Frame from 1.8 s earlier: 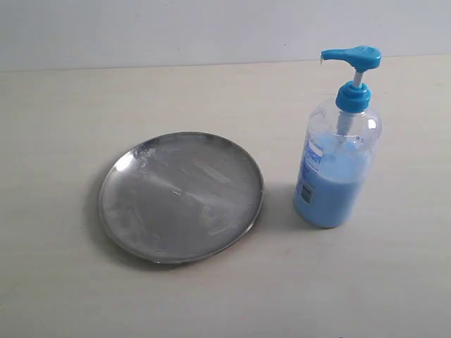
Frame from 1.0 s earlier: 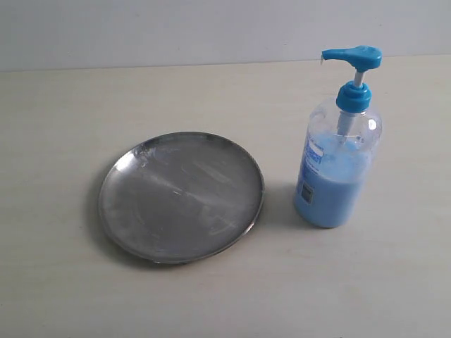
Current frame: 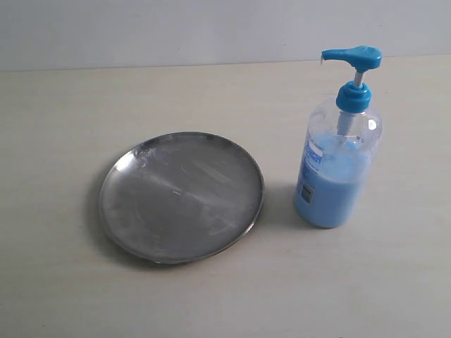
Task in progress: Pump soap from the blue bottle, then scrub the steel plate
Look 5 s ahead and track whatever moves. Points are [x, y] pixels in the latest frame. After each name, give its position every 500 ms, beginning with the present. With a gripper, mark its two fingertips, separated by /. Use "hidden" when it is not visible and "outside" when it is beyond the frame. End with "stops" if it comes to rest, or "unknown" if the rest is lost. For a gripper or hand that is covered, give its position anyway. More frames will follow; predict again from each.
robot's right gripper: outside outside outside outside outside [404, 226]/[405, 226] [341, 223]/[396, 208] [327, 203]/[389, 189] [332, 195]/[392, 178] [337, 199]/[396, 175] [324, 179]/[383, 159]

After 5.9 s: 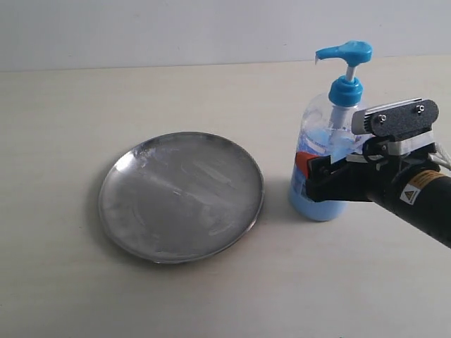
blue soap pump bottle: [332, 144] [327, 133] [329, 130] [330, 130] [329, 128] [327, 130] [332, 139] [328, 136] [318, 134] [310, 139] [302, 142]
robot's right gripper: [296, 159]/[353, 146] [287, 147]/[342, 136] [292, 143]/[348, 132] [290, 128]/[354, 118] [288, 138]/[341, 129] [283, 139]/[335, 124] [290, 128]/[344, 108] [285, 144]/[347, 130] [281, 155]/[331, 139] [282, 154]/[332, 131] [274, 167]/[327, 138]

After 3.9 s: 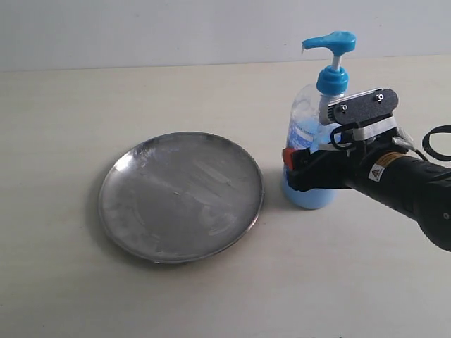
blue soap pump bottle: [320, 132] [311, 138] [303, 144] [296, 133] [292, 125] [288, 117] [288, 117] [288, 117] [288, 117] [288, 116] [280, 117]
robot's right gripper: [283, 154]/[334, 140] [282, 154]/[332, 132] [275, 166]/[327, 136] [276, 170]/[331, 143] [303, 168]/[304, 168] [281, 168]/[337, 152] [284, 158]/[355, 139] [266, 148]/[330, 134] [252, 138]/[312, 126] [253, 132]/[303, 120] [249, 132]/[297, 108]

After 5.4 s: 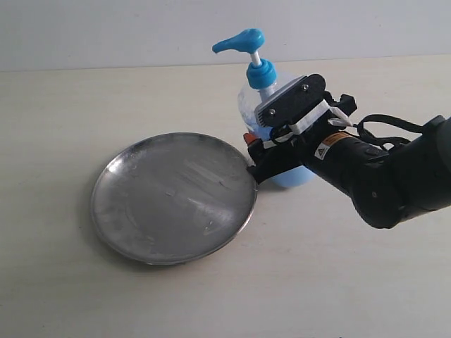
blue soap pump bottle: [273, 118] [266, 122] stops
robot's right gripper: [246, 138]/[290, 107] [236, 144]/[278, 110] [235, 145]/[277, 111] [235, 146]/[276, 112] stops

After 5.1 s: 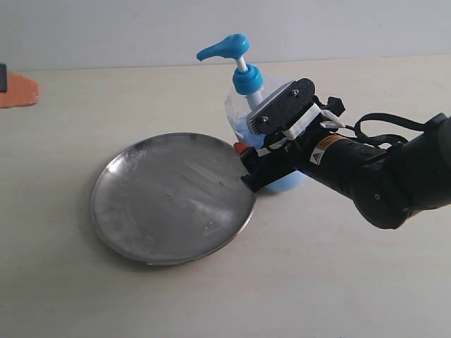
robot's left gripper: [35, 89]/[35, 89] [125, 4]/[126, 4] outside [240, 16]/[240, 16] [235, 17]/[236, 17] [237, 28]/[237, 29] [250, 27]/[250, 26] [246, 33]/[247, 33] [243, 37]/[244, 37] [244, 39]/[244, 39] [253, 49]/[253, 49]

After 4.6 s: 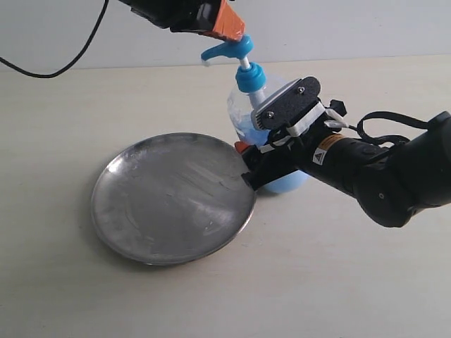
blue soap pump bottle: [266, 123] [269, 123] [270, 124] [265, 124] [261, 125] [281, 119] [299, 118] [321, 124] [329, 127] [325, 129] [322, 131]
round steel plate: [174, 199] [174, 199] [174, 199] [169, 200] [164, 201] stops
robot's left gripper: [247, 43]/[247, 43] [253, 50]/[254, 49] [256, 57]/[256, 57] [254, 30]/[254, 30] outside outside outside [115, 12]/[116, 12] [112, 59]/[113, 59] [112, 59]/[113, 59] [112, 72]/[113, 72]
robot's right gripper: [234, 149]/[275, 117] [235, 148]/[277, 117] [235, 148]/[277, 117] [235, 147]/[277, 117] [230, 150]/[272, 118] [248, 134]/[296, 113] [263, 125]/[315, 110] [290, 124]/[346, 115] [288, 122]/[348, 112] [284, 118]/[351, 105] [313, 126]/[388, 118]

